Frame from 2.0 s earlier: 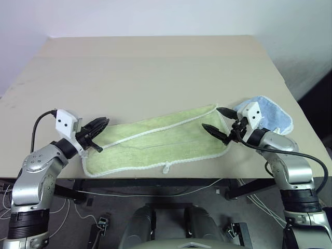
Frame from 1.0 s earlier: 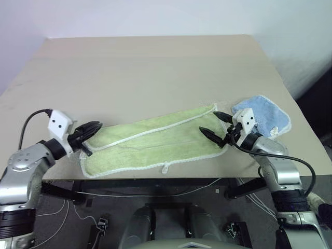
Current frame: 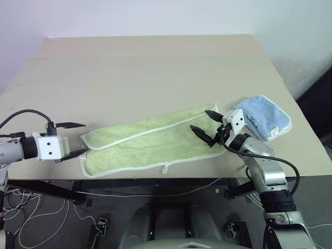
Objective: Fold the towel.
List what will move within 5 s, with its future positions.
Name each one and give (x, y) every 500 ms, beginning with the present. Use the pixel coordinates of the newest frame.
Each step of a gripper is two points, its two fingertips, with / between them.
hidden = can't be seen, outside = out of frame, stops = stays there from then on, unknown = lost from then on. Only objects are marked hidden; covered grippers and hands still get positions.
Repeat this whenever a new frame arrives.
green towel with white trim: (158, 142) (158, 142) (158, 142) (158, 142) (158, 142) (157, 141) (157, 141) (157, 141) (156, 125) (151, 93) (143, 92)
left gripper: (86, 126)/(89, 149) (92, 130)/(91, 152) (98, 127)/(97, 149) (100, 125)/(99, 145) (98, 125)/(98, 138) (95, 126)/(97, 130) (96, 129)/(98, 133) (96, 129)/(99, 132) (91, 101)/(93, 103) (78, 64)/(81, 66) (68, 79)/(70, 81)
right gripper: (205, 111)/(189, 125) (207, 110)/(191, 123) (208, 110)/(192, 123) (209, 108)/(195, 122) (211, 101)/(199, 120) (213, 95)/(203, 117) (206, 105)/(204, 117) (210, 109)/(211, 113) (219, 86)/(220, 90) (231, 56)/(232, 60) (237, 78)/(238, 81)

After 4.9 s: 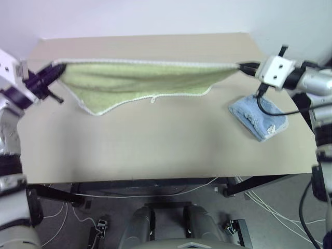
green towel with white trim: (139, 82) (158, 130) (151, 126) (151, 125) stops
left gripper: (64, 63)/(66, 66) (81, 140)/(83, 141) (77, 125)/(78, 127) (84, 120)/(86, 121) (87, 123)/(91, 125) (82, 115)/(94, 121) (62, 109)/(82, 117) (70, 107)/(90, 119) (103, 112)/(119, 128) (118, 117)/(132, 134) (123, 120)/(137, 137)
right gripper: (238, 64)/(238, 68) (236, 131)/(237, 135) (226, 114)/(226, 118) (215, 104)/(215, 107) (212, 103)/(211, 108) (214, 97)/(210, 109) (231, 86)/(219, 102) (227, 107)/(218, 111) (214, 129)/(211, 122) (215, 131)/(211, 115) (214, 126)/(212, 120)

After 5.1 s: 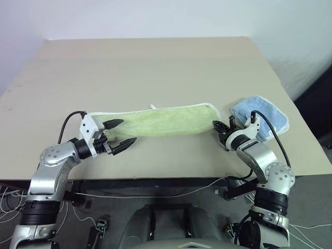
green towel with white trim: (151, 122) (174, 122) (161, 123) (154, 124) (153, 124) stops
left gripper: (124, 120)/(137, 138) (126, 121)/(139, 139) (128, 122)/(141, 139) (129, 124)/(143, 141) (128, 129)/(138, 140) (125, 135)/(130, 137) (121, 140)/(123, 134) (115, 137)/(116, 129) (108, 136)/(109, 126) (108, 138)/(109, 127) (105, 137)/(106, 129)
right gripper: (214, 125)/(213, 121) (241, 114)/(241, 112) (203, 107)/(202, 108) (173, 122)/(172, 123) (166, 126)/(165, 127) (167, 123)/(166, 125) (169, 120)/(168, 122) (174, 112)/(173, 114) (179, 106)/(178, 108) (177, 110)/(176, 112) (177, 111)/(176, 113)

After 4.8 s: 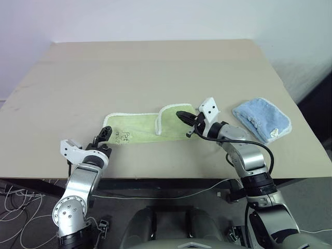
green towel with white trim: (153, 125) (148, 125) (132, 122) (138, 120) (148, 123) (148, 125) stops
left gripper: (109, 137)/(110, 127) (99, 137)/(99, 133) (78, 121)/(78, 119) (119, 109)/(120, 108) (157, 116)/(161, 118) (157, 120)/(166, 126) (150, 123)/(154, 126) (145, 127)/(147, 128) (128, 124)/(130, 121) (110, 121)/(113, 114) (128, 126)/(132, 120)
right gripper: (177, 112)/(176, 114) (178, 111)/(177, 113) (178, 111)/(177, 112) (181, 109)/(180, 110) (185, 107)/(184, 109) (185, 108)/(183, 110) (171, 116)/(170, 118) (160, 125)/(159, 126) (167, 117)/(166, 119) (175, 109)/(174, 112) (177, 110)/(176, 112)

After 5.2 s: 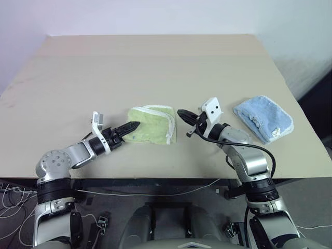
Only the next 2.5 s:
green towel with white trim: (150, 125) (153, 125) (143, 115) (112, 104) (75, 112) (45, 117)
left gripper: (136, 129)/(140, 122) (142, 130)/(145, 126) (132, 118)/(133, 117) (100, 105)/(101, 103) (64, 118)/(64, 113) (36, 131)/(34, 125)

